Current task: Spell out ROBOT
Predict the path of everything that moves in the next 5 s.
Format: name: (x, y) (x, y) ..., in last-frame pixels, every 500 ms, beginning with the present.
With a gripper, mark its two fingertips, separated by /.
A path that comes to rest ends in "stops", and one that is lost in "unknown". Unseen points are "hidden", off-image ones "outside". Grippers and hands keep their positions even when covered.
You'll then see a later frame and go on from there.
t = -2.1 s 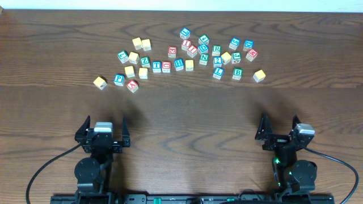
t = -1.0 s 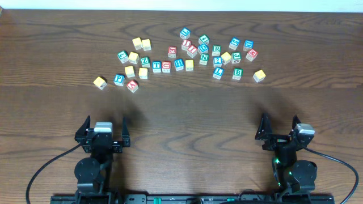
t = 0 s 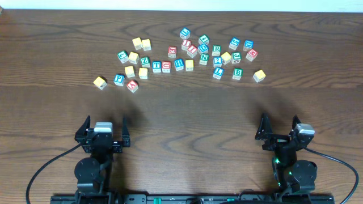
green R block: (216, 50) (216, 50) (216, 50) (216, 50) (216, 50) (216, 50) (216, 50) (216, 50) (216, 51) (210, 57) (176, 85)
robot's left gripper: (91, 117)/(123, 118) (91, 116)/(123, 116) (81, 69)/(116, 69) (85, 60)/(119, 60) (85, 60)/(119, 59) (85, 60)/(119, 59) (85, 61)/(119, 60) (88, 61)/(122, 61) (91, 61)/(124, 61) (91, 61)/(124, 61) (69, 70)/(103, 62)
robot's right gripper: (265, 114)/(293, 117) (265, 114)/(293, 117) (272, 109)/(302, 113) (261, 65)/(294, 64) (226, 25)/(253, 20) (209, 34)/(233, 28) (213, 40)/(224, 40) (214, 44)/(224, 45) (214, 47)/(219, 48) (218, 42)/(222, 43) (171, 80)/(176, 79)

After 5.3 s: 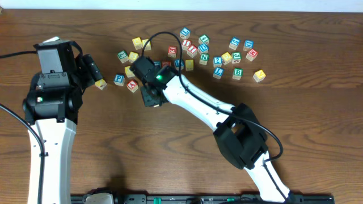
robot's left gripper: (54, 79)/(87, 65) (56, 85)/(88, 71) (56, 85)/(88, 72) (56, 85)/(88, 72) (99, 68)/(127, 63) (121, 67)/(136, 65) (123, 68)/(136, 65) (125, 69)/(135, 66) (126, 72)/(134, 70) (125, 68)/(131, 66) (155, 75)/(162, 75)
robot's right gripper: (154, 98)/(158, 97) (157, 93)/(161, 93) (155, 93)/(165, 94) (166, 59)/(182, 58) (206, 51)/(222, 51) (211, 54)/(228, 54) (211, 54)/(228, 54) (211, 54)/(228, 54) (210, 54)/(229, 54) (211, 54)/(229, 54) (240, 48)/(259, 50)

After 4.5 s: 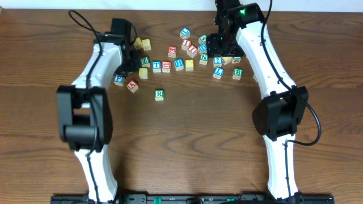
robot's left gripper: (125, 68)/(131, 66) (155, 75)/(162, 75) (169, 90)/(176, 91) (168, 94)/(174, 94) (165, 96)/(175, 96) (136, 69)/(149, 68) (112, 70)/(124, 67) (113, 73)/(125, 70) stops
robot's right gripper: (211, 54)/(229, 54) (240, 48)/(259, 50) (244, 50)/(264, 53) (240, 52)/(261, 54) (240, 53)/(260, 55) (225, 50)/(244, 53) (193, 56)/(212, 55) (222, 55)/(242, 56) (215, 54)/(235, 55) (205, 52)/(226, 52) (212, 50)/(232, 52)

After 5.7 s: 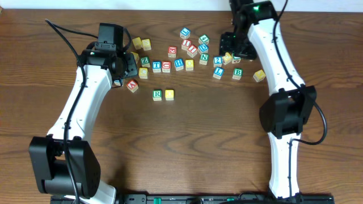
green B block: (237, 74) (238, 75) (239, 77) (240, 79) (200, 90) (178, 94) stops
robot's left gripper: (118, 70)/(131, 67) (118, 73)/(131, 71) (118, 75)/(131, 72) (118, 74)/(131, 72) (107, 71)/(120, 68) (107, 72)/(120, 68) (107, 72)/(120, 68) (107, 73)/(120, 70) (109, 72)/(123, 69) (114, 56)/(128, 54) (99, 49)/(114, 47)
robot's right gripper: (224, 54)/(244, 57) (236, 68)/(254, 71) (235, 73)/(246, 76) (237, 78)/(242, 79) (185, 93)/(190, 92) (174, 93)/(181, 92) (172, 79)/(184, 78) (224, 53)/(238, 54) (253, 40)/(272, 44) (248, 39)/(269, 42) (206, 33)/(226, 34)

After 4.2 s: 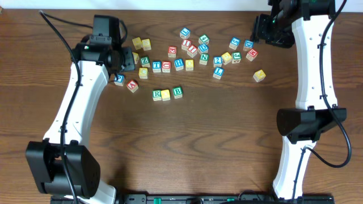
yellow O block: (189, 65) (189, 65) (189, 65) (189, 65) (189, 65) (191, 68) (189, 80) (186, 89) stops
robot's left gripper: (115, 63)/(129, 61) (112, 52)/(127, 50) (96, 50)/(111, 47) (95, 50)/(110, 47) (95, 51)/(111, 48) (95, 51)/(111, 48) (95, 51)/(111, 48) (95, 51)/(111, 48) (95, 51)/(110, 48) (77, 51)/(93, 47) (76, 52)/(92, 48)
robot's right gripper: (253, 40)/(272, 43) (243, 34)/(264, 37) (188, 47)/(206, 47) (183, 57)/(194, 57) (185, 57)/(196, 57) (187, 62)/(192, 62) (190, 79)/(195, 80) (180, 87)/(190, 86) (177, 66)/(191, 64) (147, 55)/(161, 52) (149, 60)/(161, 58)

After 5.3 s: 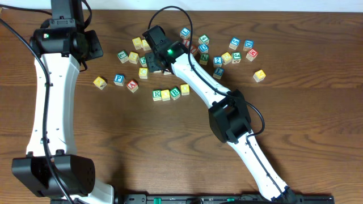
blue T block: (157, 67) (160, 70) (161, 70) hidden (205, 59) (200, 78) (199, 87) stops
robot's left gripper: (76, 52)/(92, 48) (76, 52)/(92, 48) (76, 52)/(92, 48) (76, 52)/(92, 48) (76, 52)/(92, 48) (76, 51)/(92, 47) (76, 51)/(92, 47) (76, 51)/(92, 47) (81, 43)/(95, 39) (119, 76)/(120, 75) (136, 90)/(137, 90)
robot's right gripper: (150, 63)/(162, 60) (155, 65)/(162, 64) (157, 64)/(162, 63) (183, 41)/(190, 40) (202, 51)/(209, 50) (196, 72)/(202, 71) (196, 80)/(201, 80) (192, 82)/(199, 82) (192, 76)/(201, 75) (210, 77)/(211, 77) (207, 86)/(207, 86)

